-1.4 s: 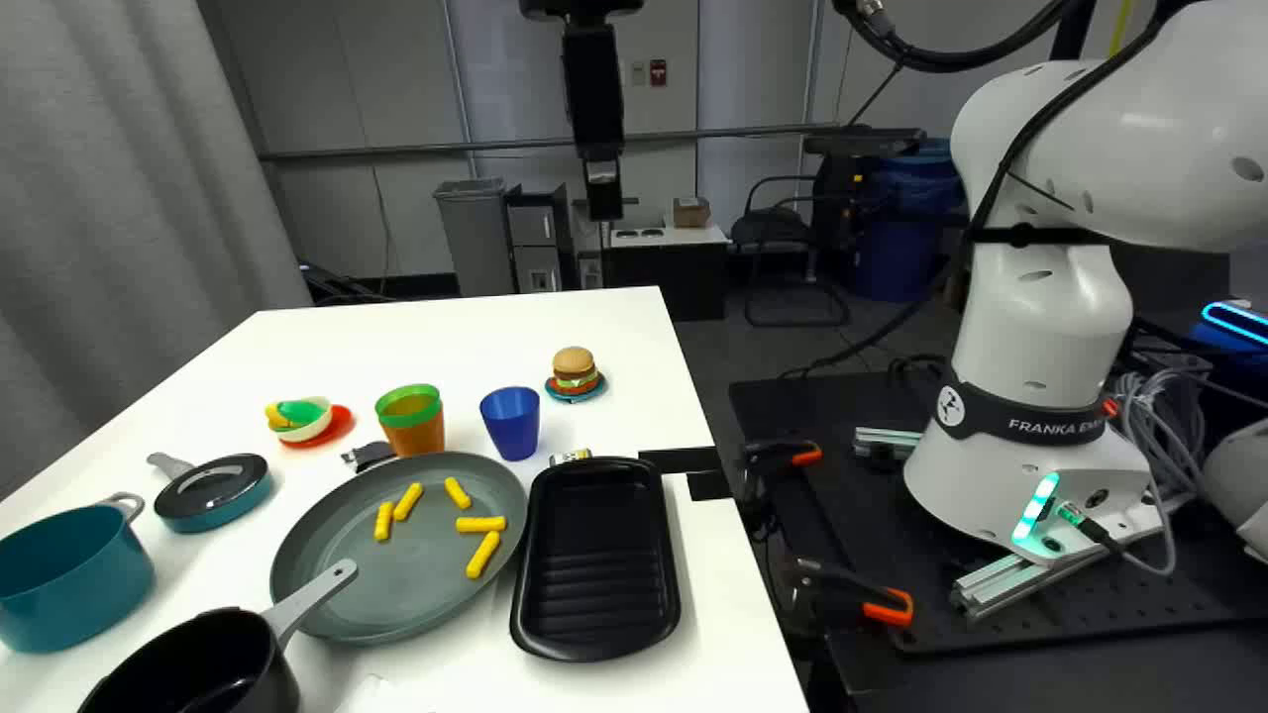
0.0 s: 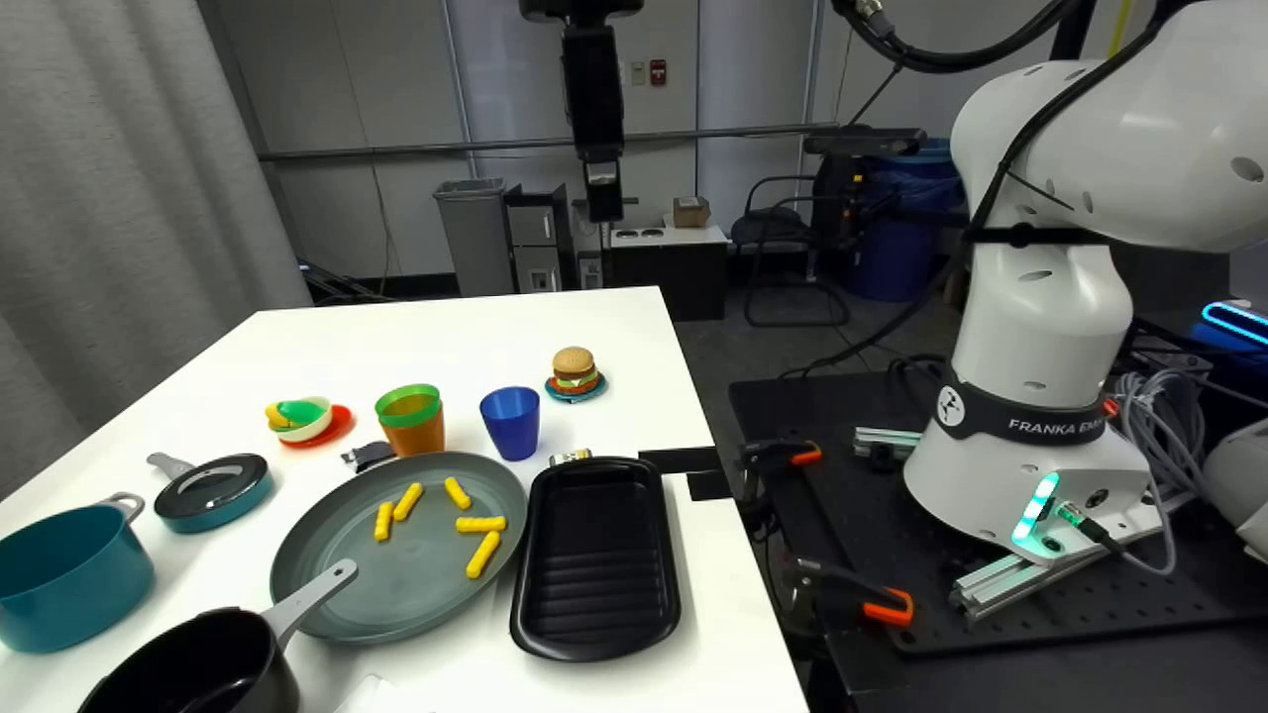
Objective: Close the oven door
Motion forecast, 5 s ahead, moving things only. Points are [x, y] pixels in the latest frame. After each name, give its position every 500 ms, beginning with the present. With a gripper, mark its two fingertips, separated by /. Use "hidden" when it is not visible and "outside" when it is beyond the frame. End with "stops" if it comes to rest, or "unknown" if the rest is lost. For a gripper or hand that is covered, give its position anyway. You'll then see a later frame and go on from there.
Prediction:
gripper: [600, 189]/[606, 218] [600, 189]/[606, 218] [600, 189]/[606, 218] [600, 189]/[606, 218] [601, 200]/[606, 231] [591, 238]/[597, 276] [586, 301]/[598, 352] [589, 376]/[599, 408] [584, 455]/[585, 456] [548, 515]/[548, 516] [509, 557]/[509, 558]

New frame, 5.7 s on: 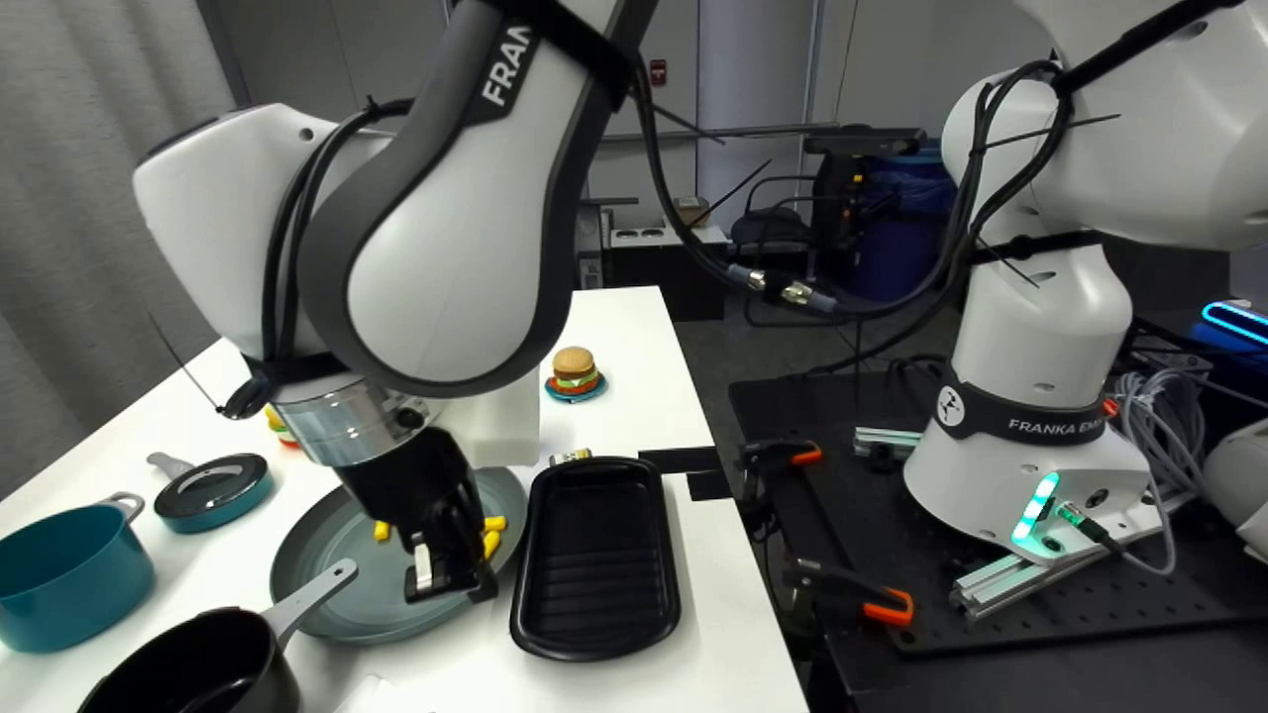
transparent toy oven door: [388, 703] [388, 703] [388, 703] [388, 703] [388, 703] [386, 703] [379, 701] [353, 697] [323, 695] [248, 703] hidden
gripper: [486, 592]/[486, 592] [472, 625]/[472, 625] [449, 641]/[449, 642] [426, 677]/[425, 678] [433, 695]/[432, 696] [428, 699]/[427, 700] [415, 693]/[414, 694] [387, 681]/[386, 681] [339, 687]/[339, 688] outside outside

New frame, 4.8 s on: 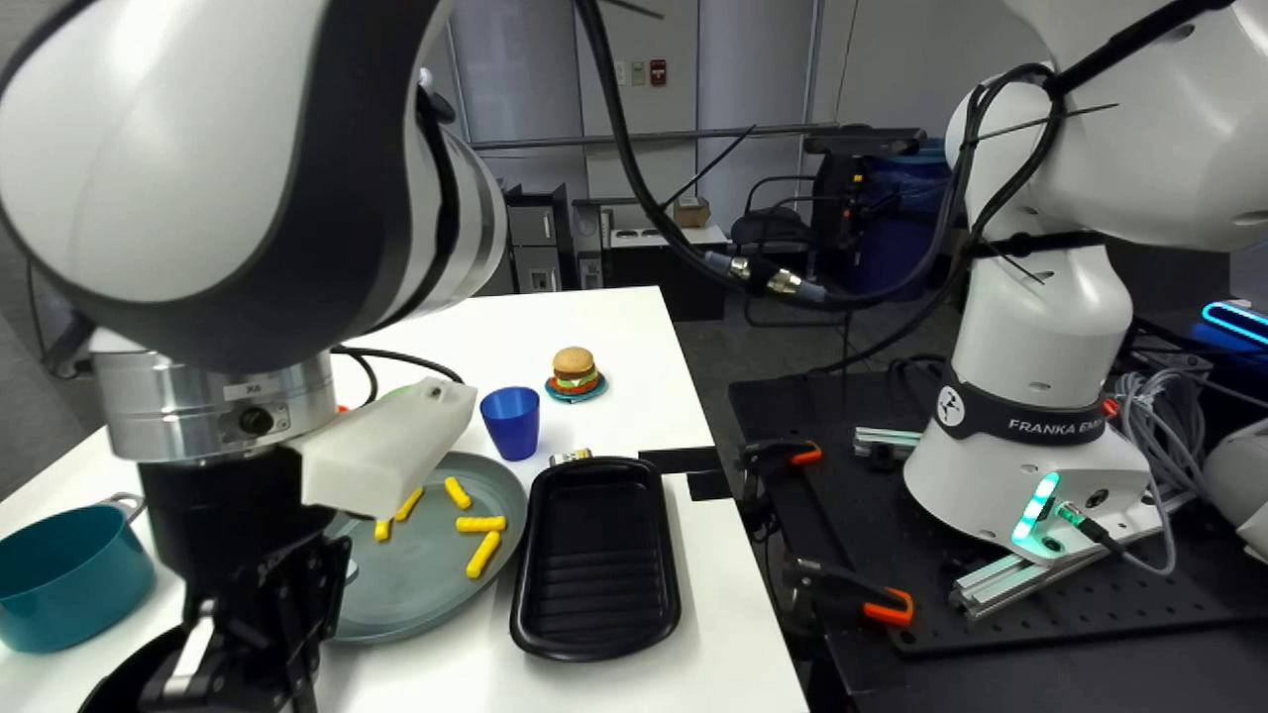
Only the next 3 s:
gripper: outside [304, 698]/[303, 700] [392, 605]/[391, 607] [447, 509]/[446, 510] [481, 443]/[481, 444] [512, 410]/[512, 410] [539, 387]/[538, 403]

